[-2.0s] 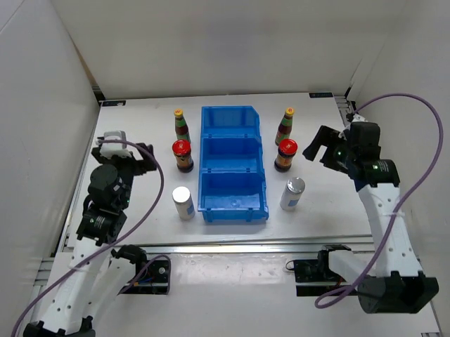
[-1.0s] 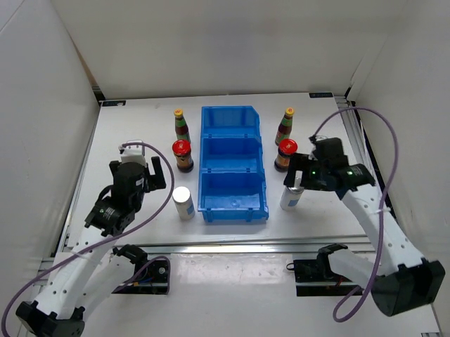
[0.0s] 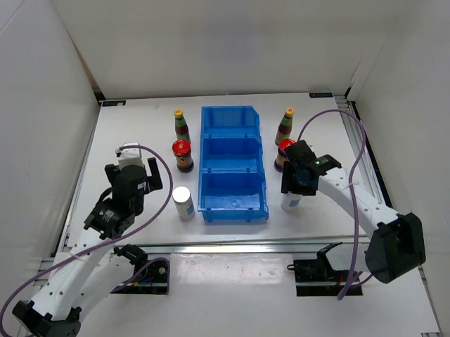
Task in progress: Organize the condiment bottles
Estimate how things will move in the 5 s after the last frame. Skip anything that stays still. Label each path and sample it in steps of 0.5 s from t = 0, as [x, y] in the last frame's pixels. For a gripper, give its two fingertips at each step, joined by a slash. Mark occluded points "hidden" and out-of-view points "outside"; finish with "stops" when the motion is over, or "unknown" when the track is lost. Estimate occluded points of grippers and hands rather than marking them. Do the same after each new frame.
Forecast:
white shaker with silver lid: [292, 194] [276, 175] [247, 181] [247, 187] stops
white shaker with silver lid: [184, 203] [184, 203] [184, 203] [184, 203] [184, 203] [184, 203] [184, 203] [183, 203] [180, 201] [187, 176] [209, 171]
robot's left gripper: [126, 175]/[153, 172] [127, 176]/[154, 172] [128, 176]/[155, 173] [134, 176]/[160, 174] [161, 168]/[185, 171] [176, 180]/[198, 183] [172, 189]/[195, 190] [177, 196]/[193, 195] [174, 193]/[191, 192] [178, 158]/[196, 158] [206, 168]/[224, 171]
robot's right gripper: [286, 191]/[302, 193] [269, 161]/[287, 159] [241, 186]/[256, 181] [236, 187]/[260, 180] [256, 153]/[284, 148] [256, 166]/[283, 159] [257, 168]/[284, 161] [257, 168]/[284, 161] [258, 168]/[285, 162] [260, 169]/[288, 163] [268, 169]/[296, 164]

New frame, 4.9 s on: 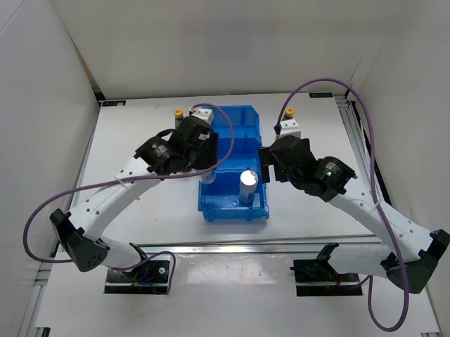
white shaker with silver lid: [207, 167] [214, 181] [217, 189] stops
red-lidded sauce jar: hidden [285, 155] [285, 155] [285, 155] [285, 155] [285, 155] [284, 154] [286, 155] [261, 136] [249, 143] [249, 151]
robot's left gripper: [197, 158]/[216, 161] [210, 181]/[227, 185] [213, 180]/[230, 184] [204, 159]/[228, 165] [140, 162]/[168, 163] [130, 172]/[158, 171] stops
robot's right gripper: [265, 169]/[293, 164] [270, 168]/[298, 164] [273, 169]/[302, 166] [287, 165]/[315, 166] [279, 154]/[304, 155] [274, 153]/[297, 155] [276, 155]/[294, 157] [278, 155]/[296, 156] [255, 134]/[273, 132] [242, 150]/[259, 147] [242, 157]/[258, 154]

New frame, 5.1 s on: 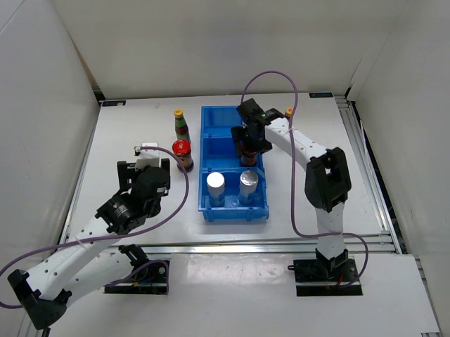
red-lidded sauce jar: [183, 156] [183, 156] [183, 156] [183, 156] [183, 156] [183, 156] [183, 153] [189, 122] [217, 134] [217, 151] [217, 154]
robot's left gripper: [130, 171]/[158, 170] [135, 172]/[162, 172] [164, 155]/[189, 157] [163, 150]/[186, 150] [170, 142]/[192, 143] [173, 149]/[194, 150] [174, 151]/[191, 151] [176, 116]/[195, 116] [206, 125]/[225, 127] [209, 145]/[227, 147] [210, 149]/[227, 151]
robot's right gripper: [240, 157]/[260, 153] [244, 138]/[269, 134] [267, 156]/[294, 153] [275, 163]/[302, 160] [275, 166]/[302, 162] [275, 166]/[302, 162] [276, 166]/[302, 163] [276, 168]/[303, 164] [279, 170]/[306, 166] [282, 171]/[309, 168] [287, 173]/[315, 169]

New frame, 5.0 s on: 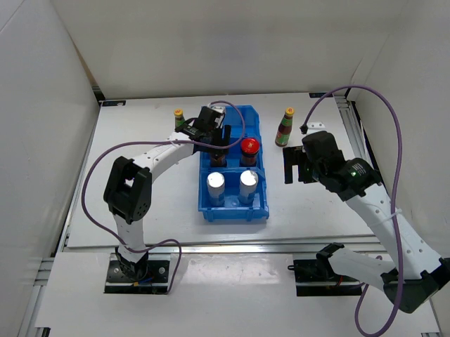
yellow-capped sauce bottle: [285, 128] [285, 128] [285, 128] [285, 128] [285, 128] [285, 129] [272, 119] [254, 114] [249, 121] stops
robot's left gripper: [210, 149]/[228, 151] [207, 126]/[230, 129] [156, 136]/[182, 137] [140, 159]/[166, 158] [143, 157]/[169, 157] [143, 157]/[169, 157] [143, 157]/[169, 157] [142, 156]/[168, 156] [142, 155]/[168, 155] [143, 156]/[169, 155] [148, 158]/[173, 158]
robot's right gripper: [287, 173]/[315, 169] [291, 156]/[320, 155] [277, 141]/[301, 138] [273, 132]/[296, 128] [276, 121]/[297, 118] [281, 123]/[292, 122] [268, 112]/[280, 109] [246, 103]/[257, 100] [243, 121]/[254, 118] [238, 116]/[259, 112] [259, 78]/[287, 74]

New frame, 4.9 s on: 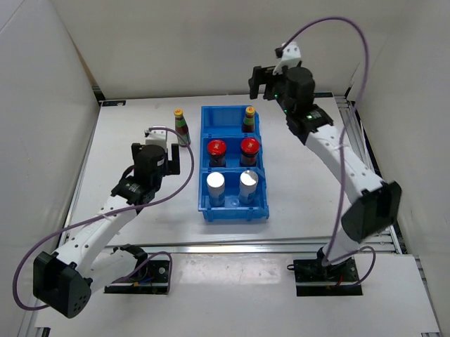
yellow-capped sauce bottle: [181, 128] [181, 128] [181, 128] [181, 128] [181, 127] [184, 114] [204, 92] [223, 115] [221, 119] stops
robot's left gripper: [148, 158]/[173, 158] [147, 144]/[171, 142] [175, 125]/[196, 126] [173, 123]/[193, 124] [173, 121]/[185, 121] [172, 114]/[185, 114] [197, 82]/[211, 84] [216, 107]/[228, 110] [214, 109]/[227, 112] [214, 105]/[230, 109] [200, 81]/[224, 86]
robot's right gripper: [251, 80]/[277, 76] [280, 161]/[306, 159] [284, 172]/[309, 171] [286, 180]/[311, 177] [287, 181]/[311, 178] [286, 182]/[310, 179] [287, 185]/[311, 182] [289, 188]/[313, 185] [288, 189]/[313, 186] [289, 189]/[313, 187] [295, 181]/[321, 182]

